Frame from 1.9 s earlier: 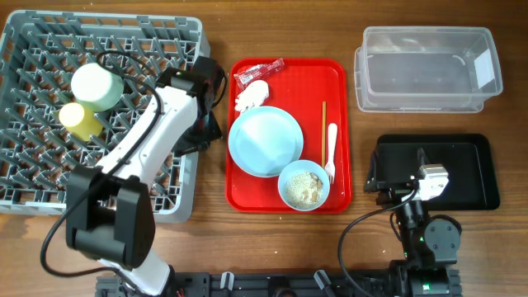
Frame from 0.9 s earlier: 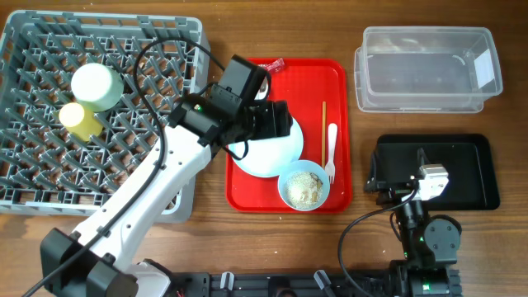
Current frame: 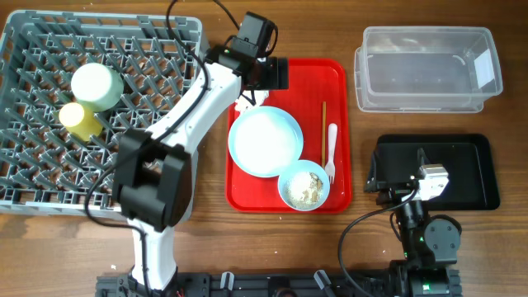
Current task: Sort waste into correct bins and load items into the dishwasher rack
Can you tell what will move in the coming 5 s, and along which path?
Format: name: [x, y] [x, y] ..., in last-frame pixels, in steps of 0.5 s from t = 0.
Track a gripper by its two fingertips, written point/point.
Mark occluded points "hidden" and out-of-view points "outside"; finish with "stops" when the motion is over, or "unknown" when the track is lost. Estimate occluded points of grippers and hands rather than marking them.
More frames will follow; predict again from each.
crumpled white napkin: [252, 96] [252, 96] [252, 96] [252, 96] [252, 96] [252, 96] [251, 97] [373, 32] [399, 55] [399, 64] [399, 64]
robot's left gripper: [248, 76]/[284, 75] [193, 58]/[235, 49] [105, 94]/[143, 67] stops
robot's right gripper: [375, 152]/[418, 149] [375, 152]/[418, 149] [374, 150]/[402, 146] [390, 96]/[415, 97] [265, 48]/[307, 36] [251, 79]/[272, 77] [254, 94]/[254, 94] [407, 2]/[408, 3] outside/[405, 19] [250, 39]/[277, 51] [253, 61]/[270, 75]

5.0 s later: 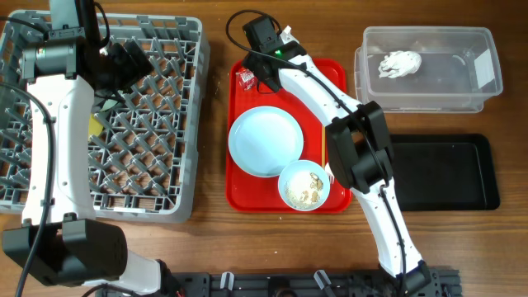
red wrapper: [262, 73] [262, 76] [355, 72] [402, 83] [402, 83] hidden [402, 83] stops
robot's left gripper: [106, 94]/[144, 68] [106, 94]/[144, 68] [106, 94]/[144, 68] [106, 94]/[144, 68] [106, 94]/[144, 68] [106, 94]/[144, 68] [106, 94]/[144, 68] [106, 94]/[144, 68] [107, 92]/[144, 65] [206, 109]/[239, 84] [289, 111]/[324, 107]
robot's right gripper: [253, 61]/[270, 75] [264, 73]/[265, 73] [405, 11]/[405, 12] [412, 13]/[434, 48] [418, 53]/[457, 82] [310, 114]/[351, 115] [316, 135]/[346, 140] [388, 79]/[428, 103] [397, 69]/[433, 97] [402, 50]/[435, 80] [403, 49]/[436, 80]

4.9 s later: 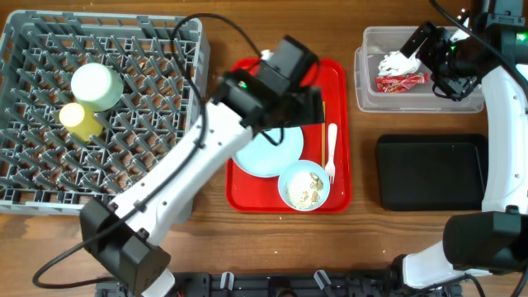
small light blue bowl: [304, 186] [304, 186] [304, 186] [304, 186] [308, 186] [311, 188] [319, 187] [343, 180] [385, 169] [426, 158] [438, 153]
rice and food scraps: [304, 189] [304, 189] [304, 189] [304, 189] [308, 190] [312, 191] [320, 191] [345, 184] [388, 173] [431, 163] [441, 162]
robot's left gripper: [279, 114]/[316, 109] [278, 112]/[306, 109] [124, 104]/[159, 73] [103, 114]/[135, 80] stops
robot's right gripper: [403, 50]/[436, 80] [403, 50]/[436, 80] [403, 44]/[431, 79] [274, 168]/[315, 171] [280, 188]/[296, 187] [292, 198]/[299, 197] [295, 195]/[295, 195] [339, 164]/[340, 164] [411, 144]/[411, 144] [429, 136]/[429, 136] [447, 137]/[447, 137]

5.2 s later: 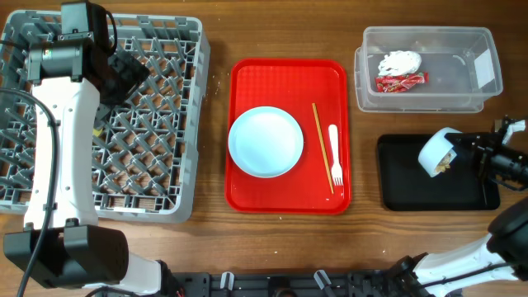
small light blue bowl: [439, 152] [433, 152] [436, 144] [440, 139] [443, 137] [443, 136] [381, 135] [265, 136] [257, 136] stops
rice and food scraps: [442, 163] [434, 173] stops
robot's left gripper: [103, 114]/[135, 80] [103, 114]/[135, 80] [103, 114]/[135, 80] [103, 114]/[135, 80] [103, 114]/[135, 80] [103, 114]/[135, 80] [103, 114]/[135, 80] [103, 114]/[135, 80] [103, 114]/[135, 80] [103, 114]/[135, 80] [171, 120]/[205, 94]
robot's right gripper: [446, 136]/[446, 136] [444, 135]/[444, 136] [448, 131]/[448, 131] [452, 126]/[451, 126] [462, 124]/[462, 124] [464, 122]/[464, 123] [424, 97]/[424, 97] [247, 126]/[247, 126] [233, 135]/[251, 135] [394, 49]/[430, 81] [451, 53]/[480, 93]

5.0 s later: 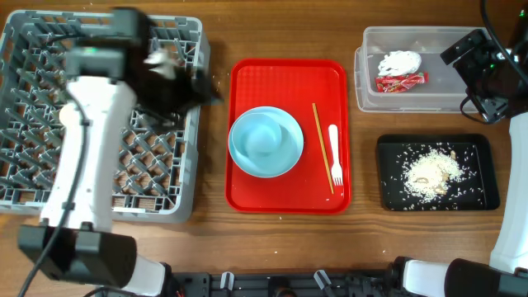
small light blue bowl: [257, 137] [257, 137] [257, 137] [257, 137] [256, 137] [256, 137] [255, 129] [219, 114] [143, 106] [131, 108] [138, 109]
robot's left gripper: [184, 123]/[221, 101] [261, 136]/[299, 153] [266, 124]/[291, 141] [260, 130]/[282, 148] [265, 146]/[273, 153] [274, 154]/[275, 155] [267, 150]/[267, 150] [242, 106]/[242, 106] [164, 89]/[164, 89] [115, 89]/[115, 89] [105, 106]/[105, 106]

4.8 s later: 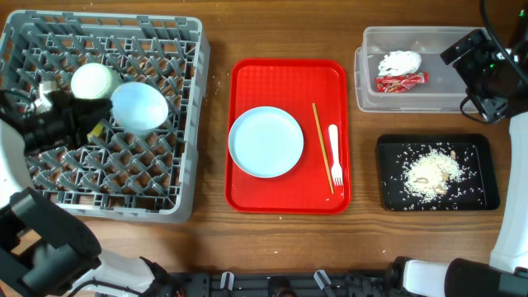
robot's left gripper: [112, 103]/[112, 103] [100, 109]/[101, 97] [123, 105]/[164, 93] [155, 91]/[204, 93] [150, 105]/[177, 108] [147, 112]/[168, 113] [154, 119]/[176, 121] [154, 122]/[175, 124] [153, 120]/[172, 123] [153, 118]/[170, 121] [142, 114]/[157, 116]

